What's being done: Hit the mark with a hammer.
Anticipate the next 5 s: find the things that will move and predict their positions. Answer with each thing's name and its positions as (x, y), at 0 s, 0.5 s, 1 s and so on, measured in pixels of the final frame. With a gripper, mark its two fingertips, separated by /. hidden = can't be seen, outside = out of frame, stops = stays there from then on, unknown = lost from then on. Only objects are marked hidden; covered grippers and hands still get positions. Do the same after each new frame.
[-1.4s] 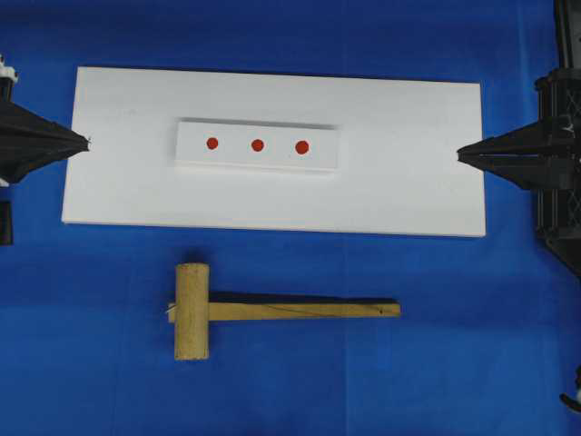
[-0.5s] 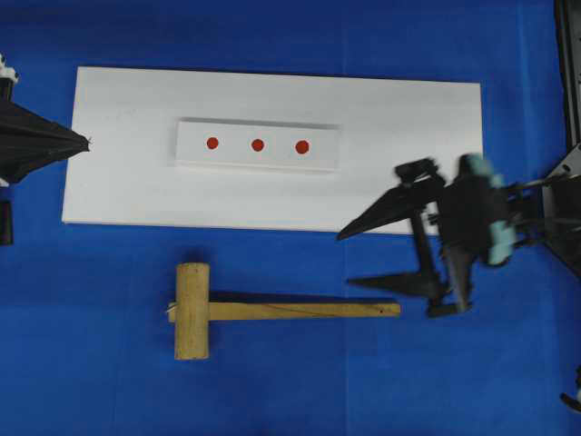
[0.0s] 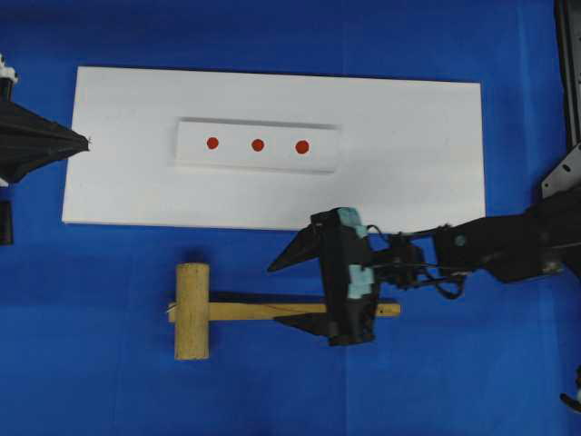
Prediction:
wooden mallet: (284, 312) (284, 312) (284, 312) (282, 308) (281, 293) (280, 257) (279, 172) (275, 154) (272, 136) (271, 129) (271, 130)
robot's left gripper: (84, 137)/(83, 142) (87, 140)/(86, 145) (87, 141)/(87, 146) (88, 142)/(88, 147) (88, 143)/(88, 147) (89, 147)/(89, 152) (89, 147)/(89, 152) (90, 148)/(89, 152) (90, 148)/(89, 153) (87, 140)/(87, 145) (96, 99)/(85, 175)
robot's right gripper: (275, 325)/(273, 265) (261, 338)/(265, 282) (261, 320)/(262, 306) (257, 320)/(258, 310) (260, 294)/(260, 284) (261, 257)/(261, 246) (258, 183)/(260, 173) (251, 149)/(251, 137) (245, 126)/(244, 116) stops

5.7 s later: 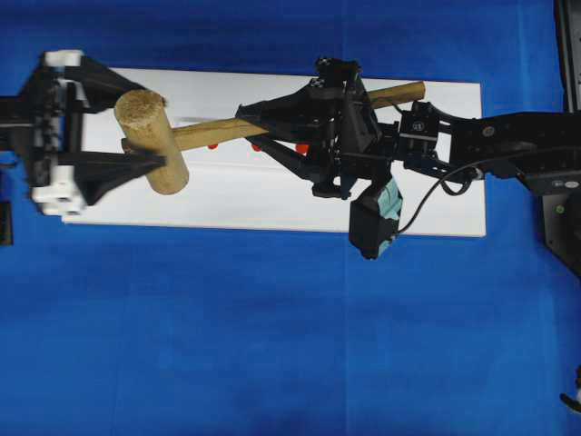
wooden mallet: (271, 130) (270, 129) (269, 128) (268, 130) (265, 137) (263, 145) (262, 147) (262, 147) (262, 148) (274, 148) (297, 151)
robot's left gripper: (166, 92)/(165, 164) (200, 100)/(202, 161) (200, 115)/(201, 149) (200, 114)/(201, 149) (190, 118)/(190, 157) (190, 137)/(189, 176) (190, 137)/(189, 176) (190, 139)/(188, 178) (190, 129)/(188, 186) (156, 114)/(153, 193) (70, 114)/(63, 194)
robot's right gripper: (245, 129)/(245, 118) (245, 129)/(245, 118) (245, 126)/(245, 115) (249, 154)/(245, 82) (269, 175)/(267, 95) (271, 183)/(272, 106) (263, 158)/(264, 131) (263, 150)/(263, 144) (263, 151)/(263, 144) (272, 151)/(272, 145) (296, 158)/(296, 152)

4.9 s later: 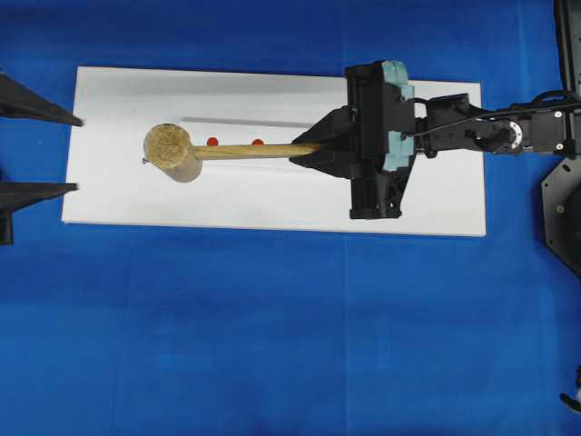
wooden mallet: (296, 151) (299, 150) (301, 97) (302, 137) (304, 126) (345, 113) (349, 147) (360, 132) (409, 111) (403, 138) (396, 144)
robot's left gripper: (83, 114)/(77, 194) (67, 119)/(60, 197) stops
robot's right gripper: (293, 157)/(293, 151) (296, 154)/(297, 149) (298, 105)/(300, 99) (305, 150)/(306, 146) (305, 136)/(307, 131) (349, 124)/(350, 119) (352, 159)/(354, 154) (358, 144)/(359, 139) (410, 125)/(411, 120) (400, 160)/(401, 156) (392, 158)/(394, 153)

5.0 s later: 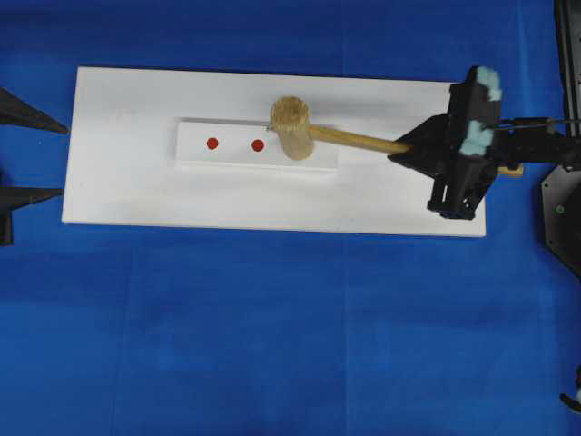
wooden mallet: (396, 144) (387, 129) (318, 135) (295, 141) (288, 147) (286, 152) (285, 155) (284, 154) (279, 156) (280, 152) (281, 151)
robot's left gripper: (68, 122)/(61, 199) (69, 122)/(61, 199) (69, 122)/(61, 199) (71, 122)/(64, 199) (122, 110)/(122, 184) (194, 106)/(197, 179) (214, 128)/(216, 165) (214, 129)/(216, 166) (213, 131)/(215, 167) (218, 132)/(223, 157) (214, 143)/(220, 147)
robot's right gripper: (393, 156)/(394, 151) (385, 141)/(386, 136) (320, 147)/(321, 141) (291, 152)/(292, 146) (288, 156)/(289, 151) (287, 159)/(288, 154) (288, 165)/(288, 159) (287, 164)/(288, 159) (278, 186)/(288, 118) stops

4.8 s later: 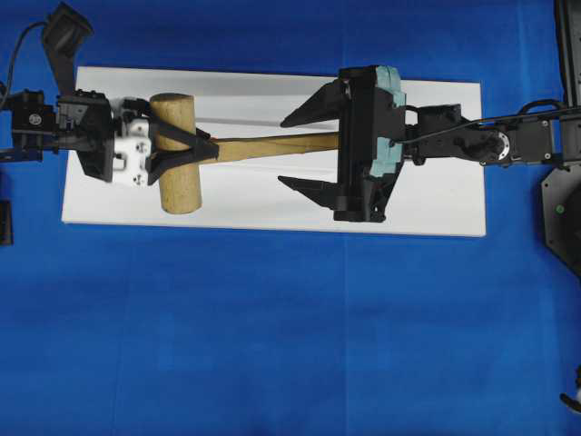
wooden mallet: (281, 149) (282, 154) (281, 161) (281, 159) (290, 164) (295, 164) (295, 173) (294, 183) (291, 227) (282, 280) (284, 295)
robot's left gripper: (215, 137)/(222, 147) (213, 147)/(220, 149) (213, 150)/(220, 154) (209, 143)/(223, 149) (192, 146)/(207, 152) (129, 149)/(136, 154) (115, 140)/(122, 161) (116, 122)/(118, 187) (113, 107)/(119, 172) stops
robot's right gripper: (278, 187)/(287, 117) (278, 186)/(285, 120) (282, 164)/(283, 153) (282, 166)/(282, 155) (284, 168)/(285, 157) (296, 169)/(296, 158) (296, 173)/(297, 163) (295, 185)/(296, 175) (291, 227)/(292, 217) (277, 290)/(278, 279) (274, 303)/(275, 293)

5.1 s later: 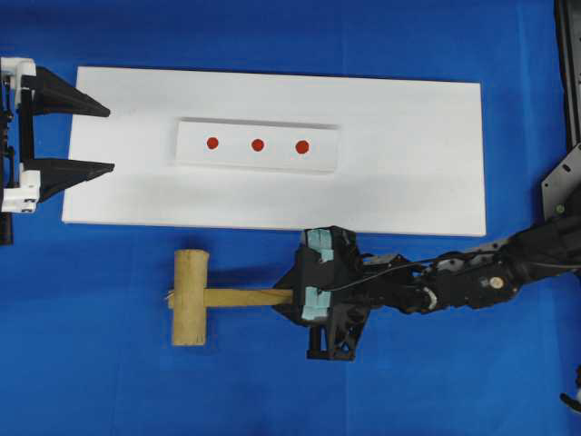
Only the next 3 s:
robot's left gripper: (112, 108)/(117, 173) (111, 105)/(117, 168) (110, 103)/(117, 167) (110, 103)/(117, 167) (108, 103)/(115, 167) (99, 101)/(104, 167) (99, 104)/(102, 170)
robot's right gripper: (274, 304)/(275, 295) (282, 315)/(283, 306) (288, 316)/(289, 307) (288, 318)/(290, 305) (280, 335)/(283, 280) (287, 294)/(291, 235) (297, 197)/(307, 140)

